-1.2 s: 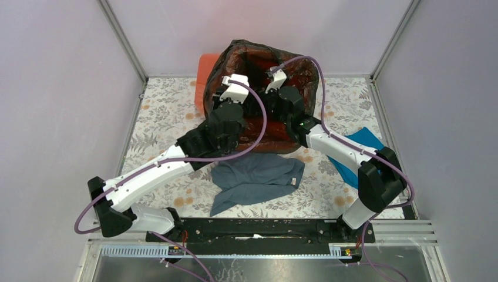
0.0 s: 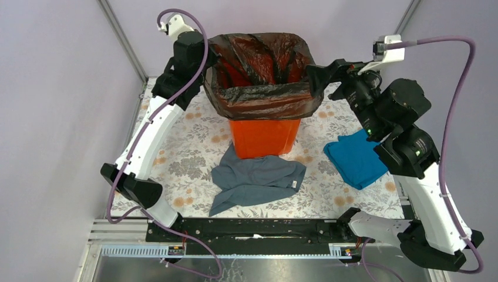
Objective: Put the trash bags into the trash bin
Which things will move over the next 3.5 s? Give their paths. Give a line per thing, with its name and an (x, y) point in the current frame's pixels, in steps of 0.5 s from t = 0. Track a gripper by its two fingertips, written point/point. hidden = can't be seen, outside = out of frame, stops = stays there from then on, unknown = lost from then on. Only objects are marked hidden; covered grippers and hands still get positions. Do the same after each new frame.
dark translucent trash bag: (263, 76) (263, 77) (261, 78) (261, 78) (260, 66) (261, 57) stops
orange trash bin: (263, 96) (263, 96) (263, 96) (263, 96) (261, 83) (261, 74) stops
grey cloth: (255, 179) (255, 179) (255, 179) (255, 179) (256, 174) (256, 166) stops
robot's left gripper: (213, 47)/(213, 47) (215, 62)/(234, 50) (181, 70)/(198, 59) (212, 90)/(218, 83) (215, 78)/(222, 69) (190, 75)/(205, 63) (179, 91)/(198, 85) (146, 79)/(170, 85)
robot's right gripper: (306, 64)/(334, 61) (296, 75)/(325, 72) (303, 74)/(327, 75) (292, 82)/(307, 84) (287, 59)/(300, 64) (293, 64)/(315, 68) (315, 79)/(339, 80) (343, 103)/(367, 99)

